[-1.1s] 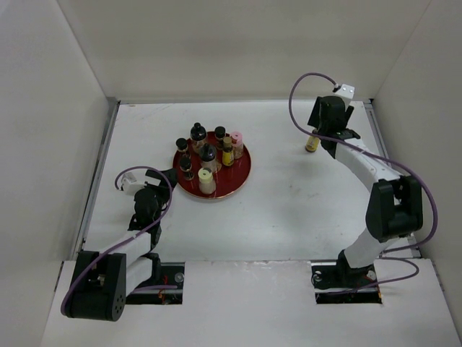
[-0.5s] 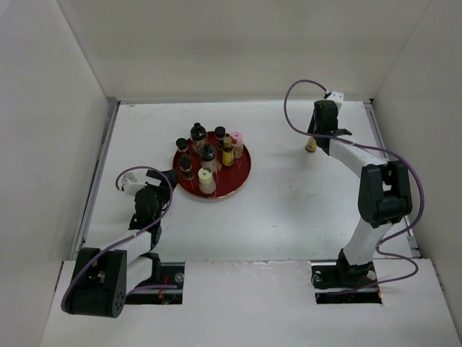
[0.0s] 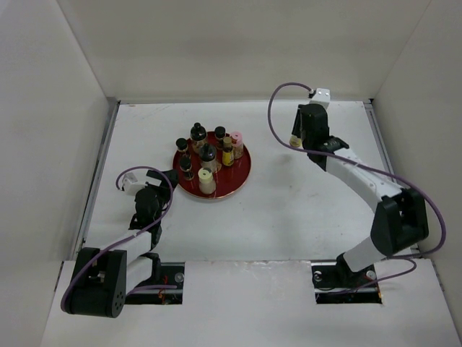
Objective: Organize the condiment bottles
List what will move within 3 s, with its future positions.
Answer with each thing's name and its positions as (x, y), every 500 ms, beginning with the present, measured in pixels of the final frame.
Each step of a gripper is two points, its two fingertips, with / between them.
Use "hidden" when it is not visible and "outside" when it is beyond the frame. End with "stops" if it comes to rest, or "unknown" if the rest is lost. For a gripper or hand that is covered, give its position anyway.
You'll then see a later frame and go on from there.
small yellow-labeled bottle: (297, 136) (253, 152) (235, 168) (229, 171) stops
robot's left gripper: (165, 186)/(175, 170) (163, 184)/(173, 168) (159, 181)/(169, 165) (159, 185)/(168, 168) (156, 187)/(166, 169) stops
robot's right gripper: (299, 122)/(307, 123) (245, 146)/(254, 145) (227, 161)/(235, 158) (217, 162)/(233, 156) (234, 144)/(259, 140) (283, 154)/(304, 161) (277, 156)/(298, 162)

